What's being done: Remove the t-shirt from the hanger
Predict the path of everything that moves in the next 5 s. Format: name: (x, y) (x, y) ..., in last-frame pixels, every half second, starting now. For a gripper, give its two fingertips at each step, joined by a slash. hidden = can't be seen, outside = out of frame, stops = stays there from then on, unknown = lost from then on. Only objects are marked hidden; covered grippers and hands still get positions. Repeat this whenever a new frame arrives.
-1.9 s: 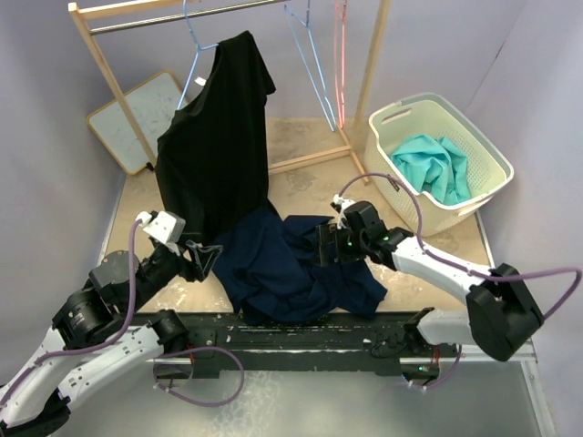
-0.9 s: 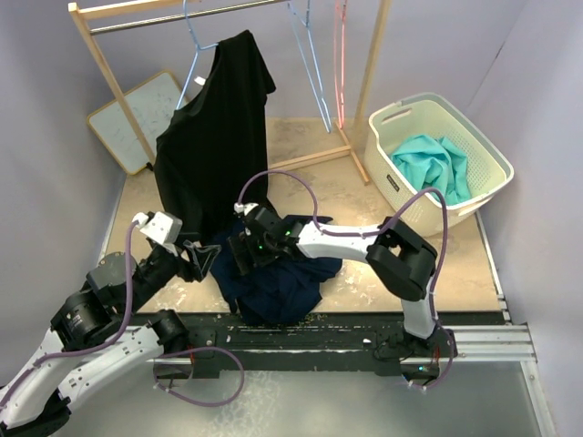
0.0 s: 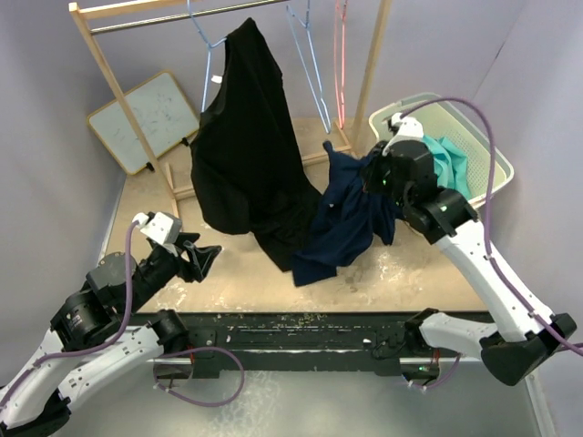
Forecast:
navy blue t-shirt: (351, 211) (398, 151) (453, 79) (489, 102) (428, 141) (426, 148) (425, 154) stops
black printed t-shirt: (252, 159) (248, 162) (248, 162) (248, 162) (248, 162) (248, 162) (248, 162) (248, 162) (248, 162) (258, 167) (269, 172)
robot's left gripper: (201, 233)/(220, 244) (201, 233)/(220, 245) (201, 235)/(220, 246) (202, 235)/(221, 247) (202, 235)/(221, 247) (201, 235)/(221, 247) (197, 235)/(216, 247) (151, 228)/(172, 229) (164, 183)/(193, 179) (201, 169)/(230, 173) (238, 188)/(258, 202)
robot's right gripper: (366, 169)/(366, 169) (425, 97)/(425, 97) (520, 21)/(520, 21) (525, 38)/(525, 38) (436, 112)/(438, 113) (419, 130)/(438, 142) (361, 84)/(385, 86) (224, 127)/(249, 113) (224, 128)/(251, 113) (227, 118)/(257, 102) (205, 127)/(232, 113)

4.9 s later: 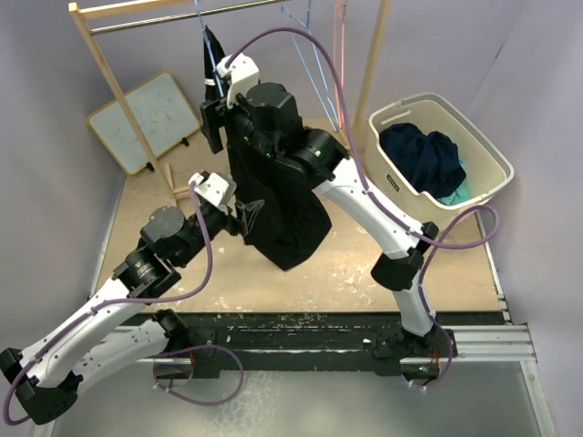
black printed t-shirt: (270, 173) (264, 164) (271, 166) (279, 168) (295, 166) (325, 252) (324, 284) (317, 288) (312, 285) (293, 280) (279, 276)
light blue hanger: (214, 66) (234, 55) (249, 55) (257, 59) (289, 72) (296, 201) (298, 251) (294, 259) (281, 250) (260, 247) (245, 246)
robot's left gripper: (240, 184)/(261, 198) (209, 210)/(228, 223) (209, 219)/(227, 231) (209, 219)/(228, 231) (203, 217)/(226, 233) (206, 197)/(233, 233) (249, 204)/(264, 249) (272, 218)/(277, 255) (270, 246)/(270, 246) (236, 249)/(236, 249) (232, 250)/(232, 250)
robot's right gripper: (203, 126)/(232, 110) (228, 105)/(241, 101) (237, 81)/(250, 75) (250, 75)/(264, 67) (293, 113)/(306, 103) (328, 232)/(333, 218) (358, 284)/(355, 267) (351, 284)/(348, 267) (345, 263)/(347, 243) (349, 259)/(360, 231) (335, 259)/(346, 235)

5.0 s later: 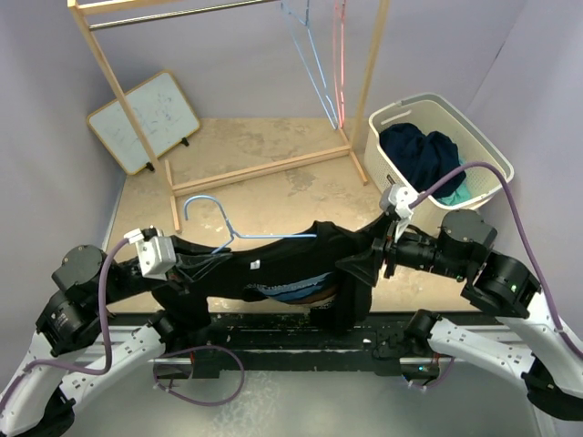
black printed t-shirt: (278, 276) (274, 275) (269, 277) (271, 283) (272, 284) stops
light blue hanger: (244, 246) (231, 244) (219, 233) (259, 236) (273, 244) (275, 251) (279, 252) (289, 235) (304, 189) (298, 119) (290, 56)
robot's left gripper: (232, 249)/(232, 249) (215, 249)/(215, 249) (199, 241)/(199, 241) (248, 230)/(248, 230) (258, 255)/(258, 255) (262, 254)/(262, 254) (263, 254)/(263, 254) (254, 209)/(270, 233) (197, 215)/(220, 228) (192, 223)/(217, 232) (194, 224)/(218, 234)
robot's right gripper: (335, 258)/(345, 237) (359, 239)/(359, 239) (352, 235)/(355, 233) (364, 234)/(375, 220) (344, 240)/(354, 224) (341, 254)/(347, 236) (333, 265)/(336, 251) (336, 251)/(336, 251) (334, 206)/(334, 206) (292, 100)/(292, 100) (296, 66)/(296, 66)

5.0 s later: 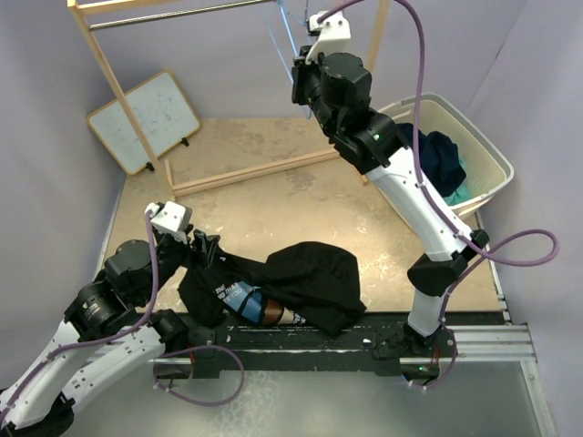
black printed t-shirt: (275, 288) (275, 288) (275, 288) (275, 288) (275, 288) (275, 288) (275, 288) (275, 288) (311, 248) (375, 179) (429, 87)
light blue hanger: (290, 56) (262, 56) (255, 62) (251, 68) stops
robot's right gripper: (297, 66)/(297, 66) (272, 93)/(280, 91) (273, 195)/(300, 174) (267, 304)/(284, 280) (259, 311)/(273, 285) (253, 292)/(264, 262) (260, 311)/(267, 283) (258, 319)/(266, 296) (297, 250)/(297, 250) (394, 138)/(394, 138) (507, 4)/(507, 4)

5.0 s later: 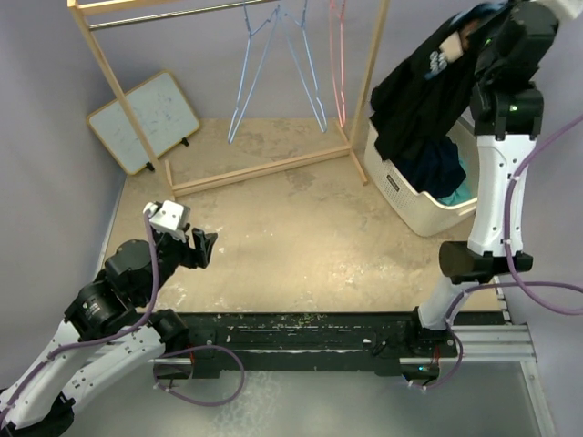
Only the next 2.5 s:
black printed t-shirt: (428, 84) (439, 129) (444, 149) (440, 147) stops
robot's right gripper: (493, 12)/(493, 12) (497, 59)/(497, 59) (461, 76)/(463, 77) (415, 121)/(435, 134) (398, 154)/(424, 165) unknown

